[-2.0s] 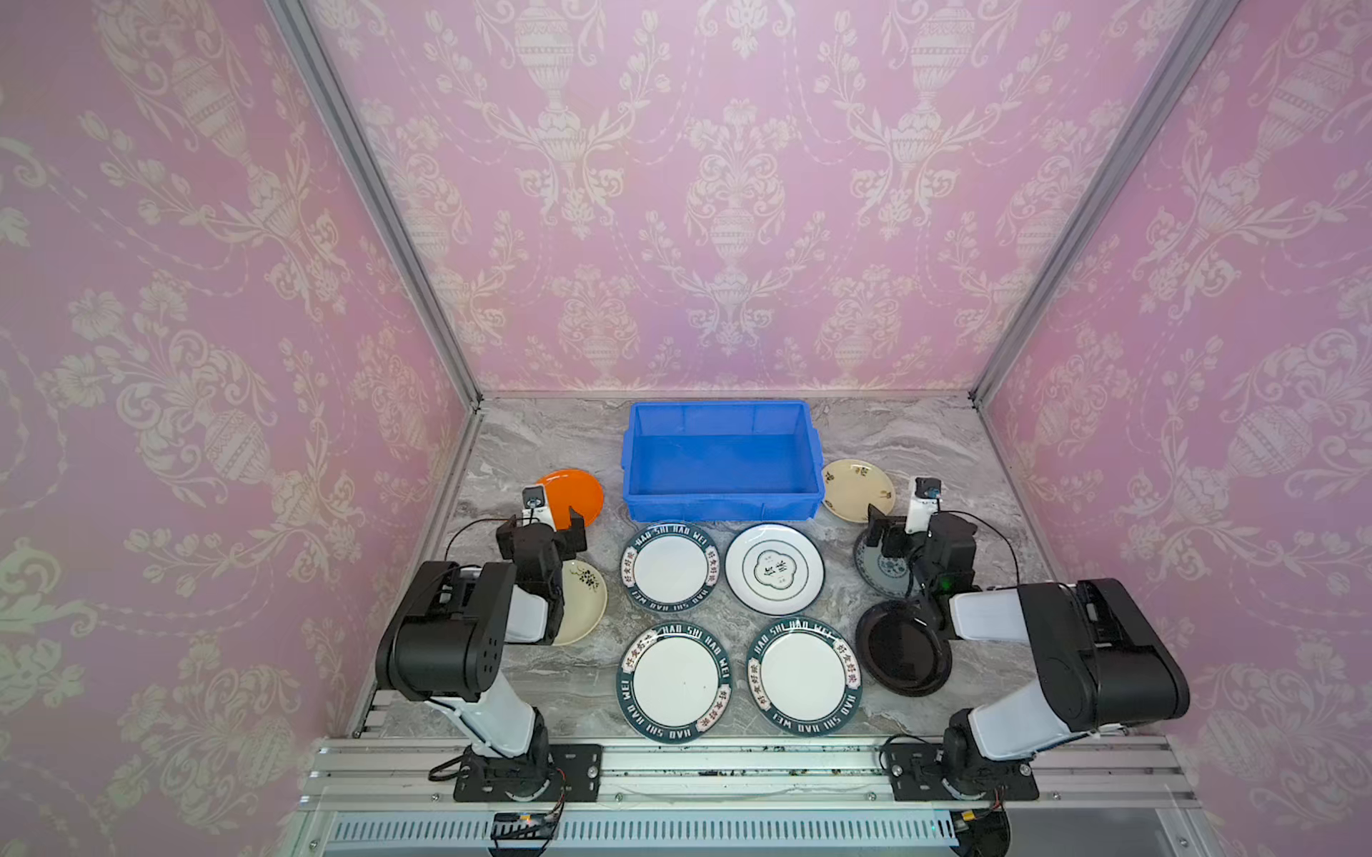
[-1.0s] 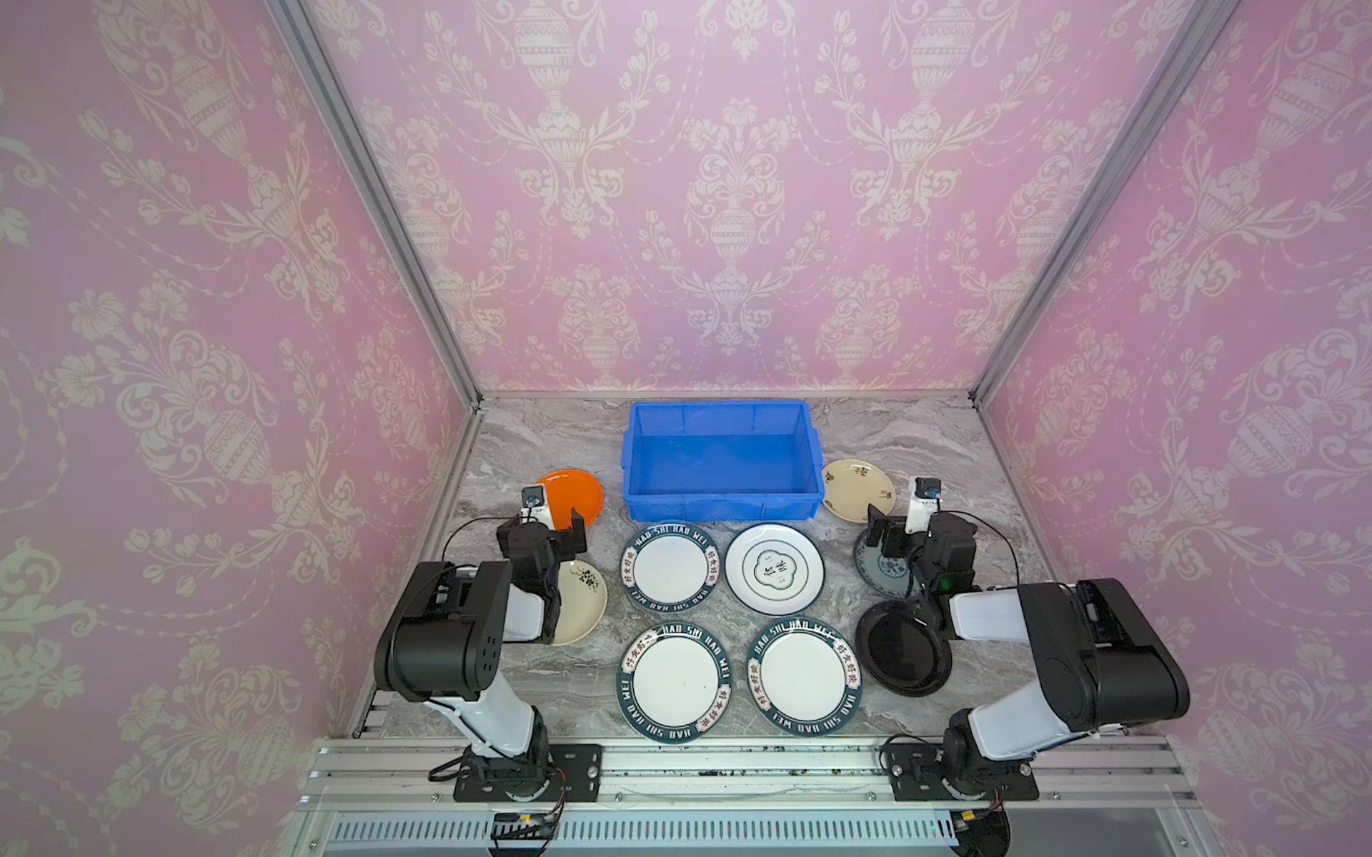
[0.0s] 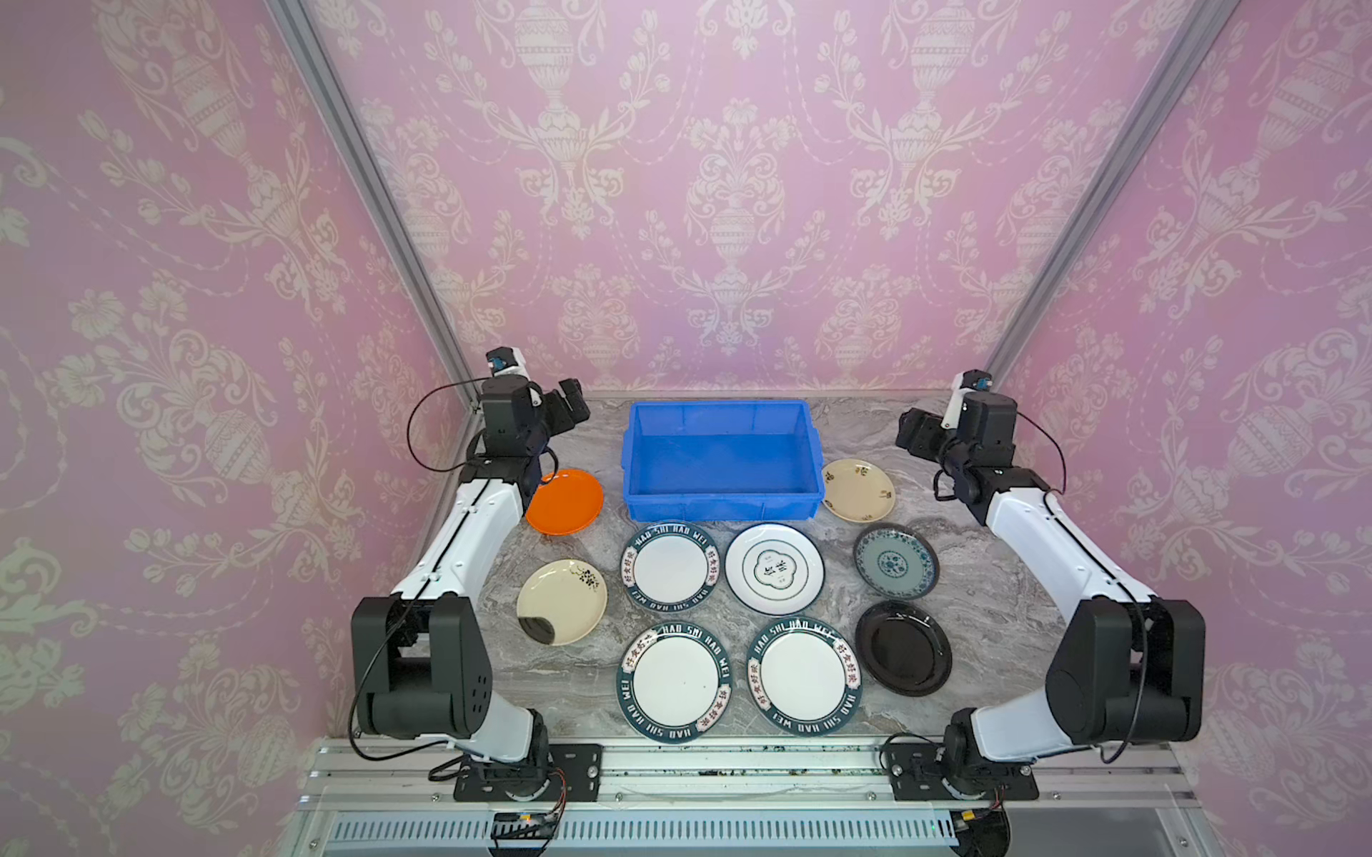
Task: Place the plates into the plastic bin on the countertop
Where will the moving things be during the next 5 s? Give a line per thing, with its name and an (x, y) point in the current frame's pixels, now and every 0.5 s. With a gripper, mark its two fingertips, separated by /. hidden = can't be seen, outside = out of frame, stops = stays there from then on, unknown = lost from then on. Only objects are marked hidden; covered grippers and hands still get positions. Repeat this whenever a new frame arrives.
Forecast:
small cream floral plate: (857, 491) (857, 491) (857, 491) (857, 491) (857, 491) (856, 483) (873, 479) (857, 413) (777, 424) (723, 444) (687, 453)
robot's left gripper: (528, 404)/(577, 386) (591, 430)/(630, 412) (611, 435)/(644, 417) (615, 434)/(646, 416) (616, 439)/(647, 420) (616, 442)/(647, 423) (615, 445)/(646, 426) (615, 435)/(648, 416) (678, 416)/(709, 403) (690, 437)/(717, 425) (664, 437)/(694, 425)
robot's right gripper: (905, 417)/(948, 430) (897, 467)/(911, 478) (899, 487)/(910, 497) (889, 497)/(897, 506) (886, 495)/(890, 501) (885, 496)/(885, 497) (896, 497)/(896, 498) (911, 414)/(912, 415) (797, 432)/(798, 433) (773, 431)/(774, 432) (719, 450)/(720, 451)

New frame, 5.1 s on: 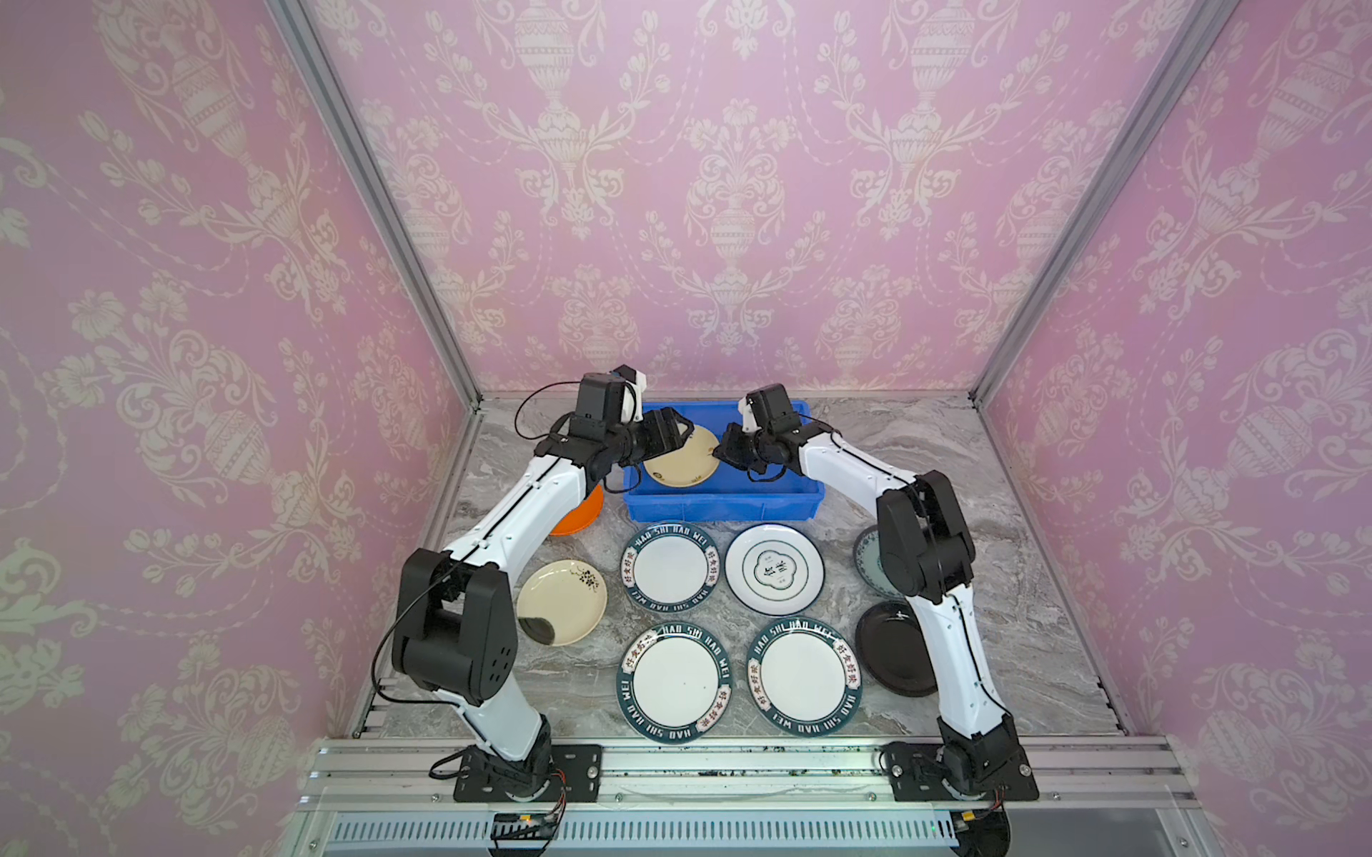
robot's left gripper: (662, 439)/(692, 427) (654, 458)/(684, 446) (650, 462)/(680, 451) (645, 464)/(683, 451) (640, 473)/(680, 462) (677, 519)/(718, 517) (705, 564)/(750, 573) (732, 597)/(771, 611) (734, 607)/(777, 621) (727, 622)/(767, 634) (734, 632)/(763, 640)
robot's right gripper: (716, 451)/(717, 452) (711, 459)/(712, 460) (705, 456)/(711, 460) (705, 458)/(718, 464) (746, 404)/(764, 410) (815, 492)/(841, 496) (828, 509)/(852, 514) stops

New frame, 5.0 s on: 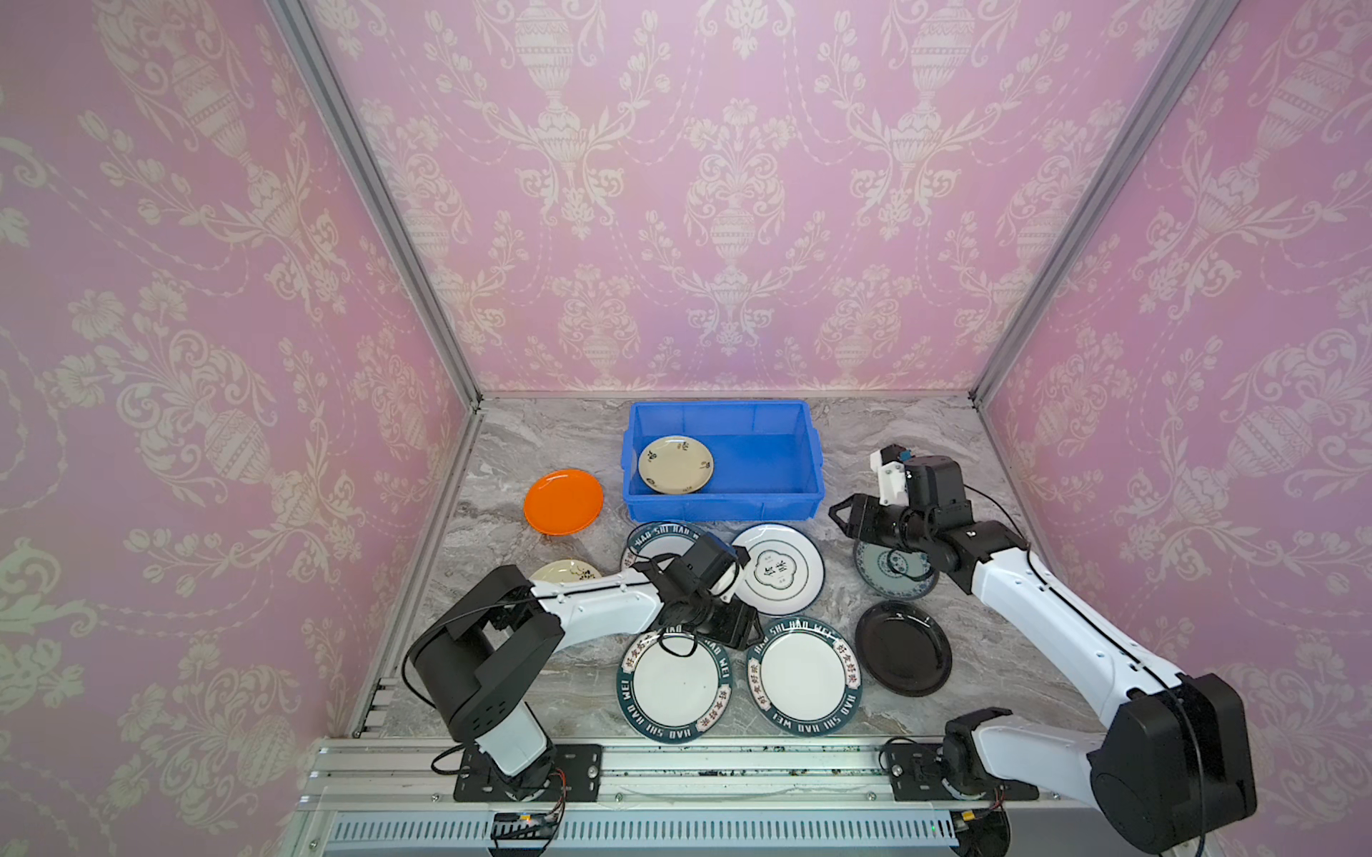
green-rimmed white plate: (804, 675) (805, 675) (808, 676) (813, 677) (799, 634) (766, 488) (749, 424) (752, 443) (750, 458) stops
robot's left gripper: (734, 632)/(763, 640) (753, 639)/(769, 643) (764, 643)/(774, 645) (775, 645)/(778, 646) (768, 612)/(770, 613) (703, 448)/(705, 448) (712, 424)/(714, 423) (714, 435)/(715, 435) (714, 451)/(716, 450) (714, 456)/(724, 452) (715, 458)/(730, 453)
robot's right gripper: (831, 511)/(849, 516) (833, 512)/(851, 517) (836, 515)/(854, 520) (838, 517)/(856, 522) (836, 508)/(854, 514) (866, 453)/(885, 461) (844, 430)/(860, 440) (837, 425)/(852, 436) (836, 425)/(851, 436) (822, 435)/(837, 445) (818, 442)/(834, 451)

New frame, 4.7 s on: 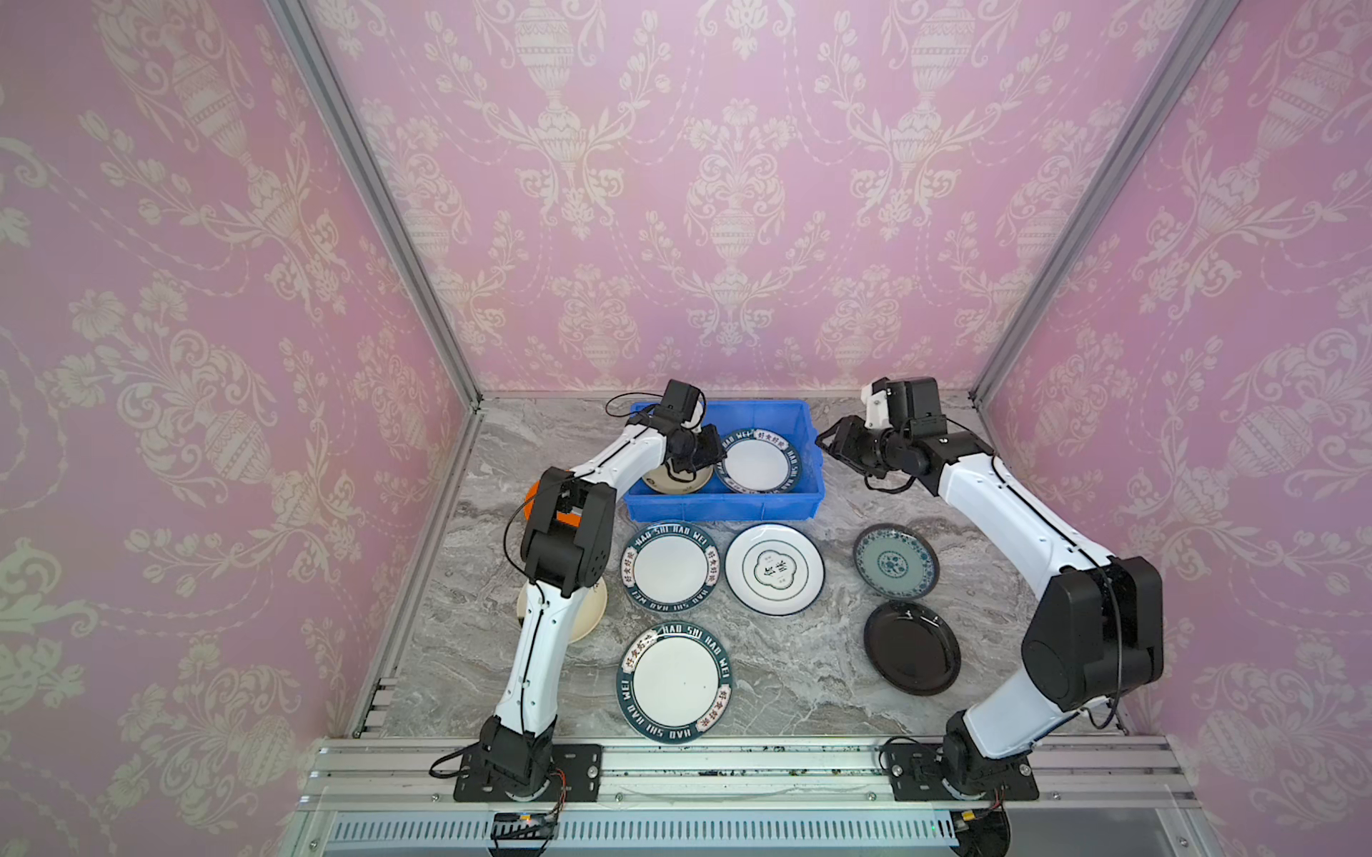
black plate: (911, 647) (911, 647) (911, 647) (911, 647) (911, 647) (911, 647) (911, 647) (911, 647) (910, 650) (899, 583) (821, 493)
robot's left gripper: (712, 460)/(725, 455) (715, 458)/(734, 452) (709, 432)/(737, 425) (786, 525)/(807, 529) (825, 595)/(844, 601) (851, 611)/(868, 617) (859, 617)/(873, 622) (865, 625)/(875, 628) (869, 628)/(872, 629) (860, 581)/(863, 581) (768, 484)/(770, 483)
robot's right gripper: (818, 440)/(833, 449) (818, 443)/(835, 452) (818, 478)/(834, 484) (866, 514)/(881, 525) (911, 516)/(923, 531) (913, 532)/(924, 546) (916, 531)/(926, 546) (910, 541)/(921, 556) (909, 539)/(920, 554) (928, 490)/(940, 505) (908, 443)/(924, 457)

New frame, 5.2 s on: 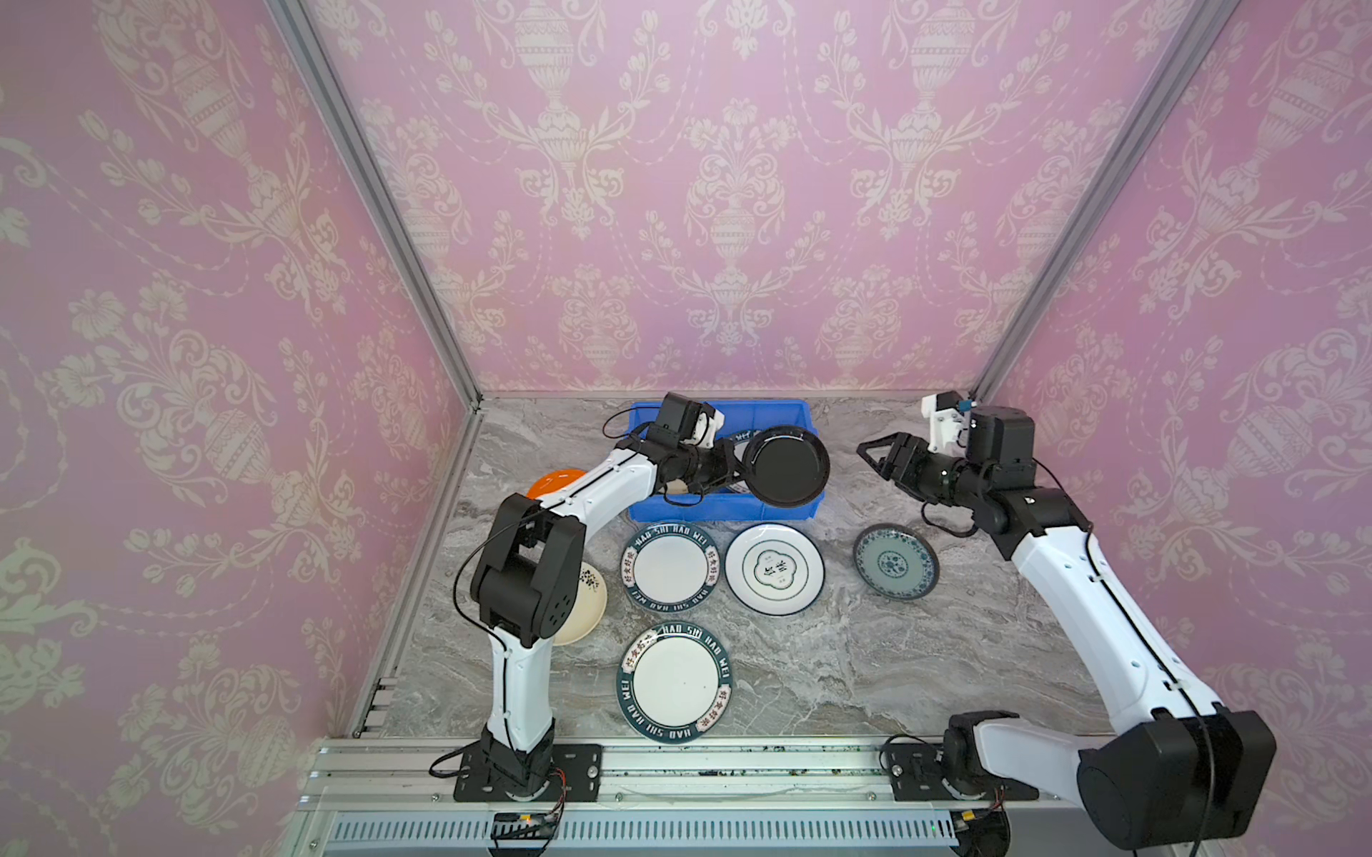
black plate: (785, 465) (787, 452) (787, 458) (774, 455) (739, 437) (694, 458) (680, 459) stops
robot's left gripper: (748, 475)/(750, 474) (747, 463)/(749, 463) (747, 470)/(749, 469) (729, 479)/(749, 467) (643, 455)/(689, 447) (643, 467)/(686, 456) (644, 477)/(686, 466) stops
robot's right gripper: (862, 448)/(881, 461) (827, 447)/(843, 456) (819, 441)/(834, 449) (815, 452)/(816, 452) (769, 430)/(770, 431) (720, 453)/(721, 454) (707, 454)/(707, 454) (700, 453)/(712, 458) (697, 453)/(712, 459) (696, 454)/(715, 460) (699, 459)/(721, 464)

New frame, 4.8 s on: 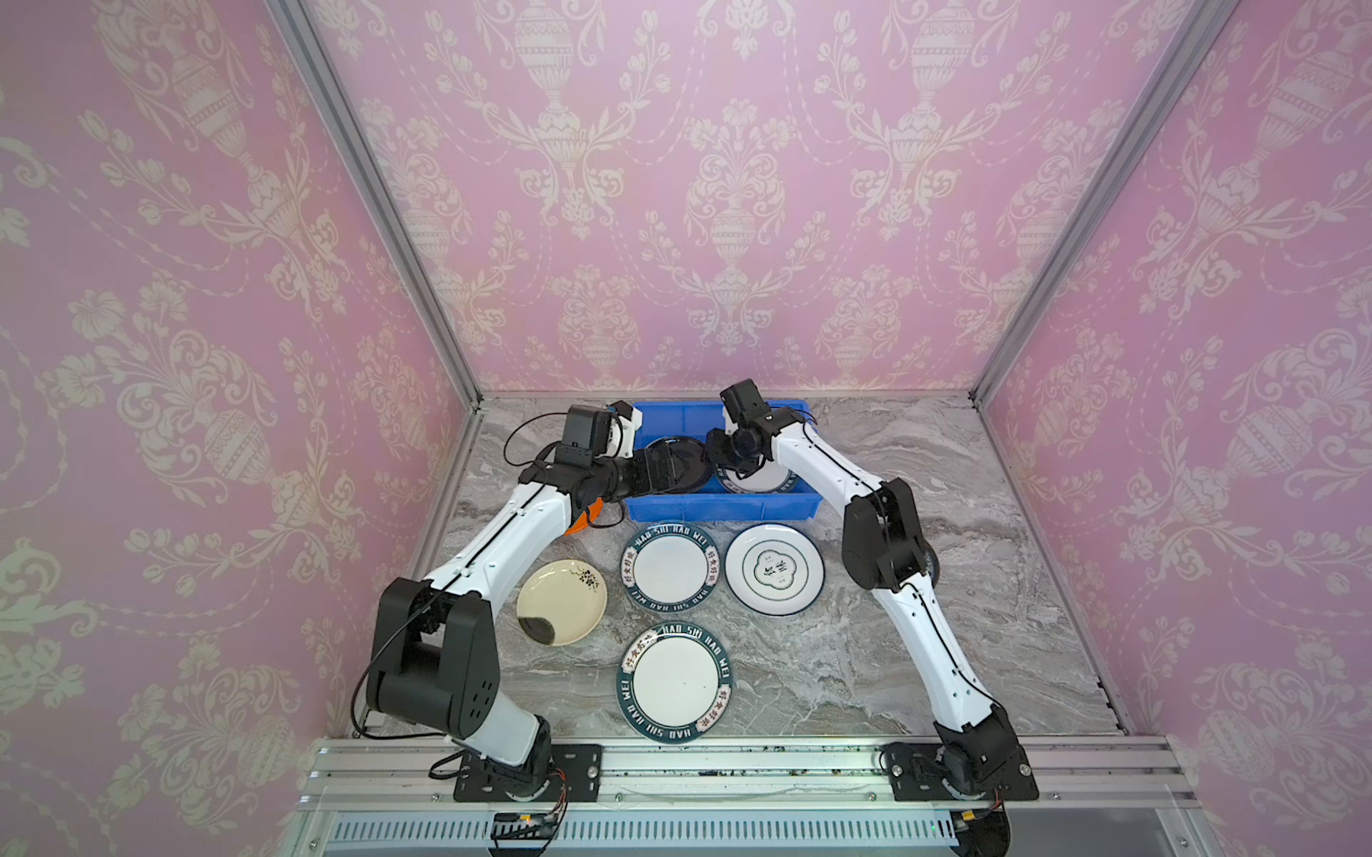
robot's left gripper: (647, 479)/(688, 468) (649, 481)/(690, 470) (650, 482)/(690, 471) (712, 481)/(754, 480) (820, 517)/(846, 524) (851, 545)/(871, 551) (845, 551)/(865, 556) (851, 550)/(868, 554) (859, 551)/(864, 552) (867, 550)/(869, 550) (850, 531)/(852, 531)
robot's right gripper: (702, 458)/(724, 463) (690, 457)/(712, 462) (701, 461)/(723, 465) (802, 425)/(823, 435) (893, 508)/(911, 523) (913, 526)/(928, 543) (915, 523)/(930, 541) (913, 527)/(927, 544) (911, 524)/(924, 541) (921, 510)/(935, 527) (954, 475)/(973, 490)

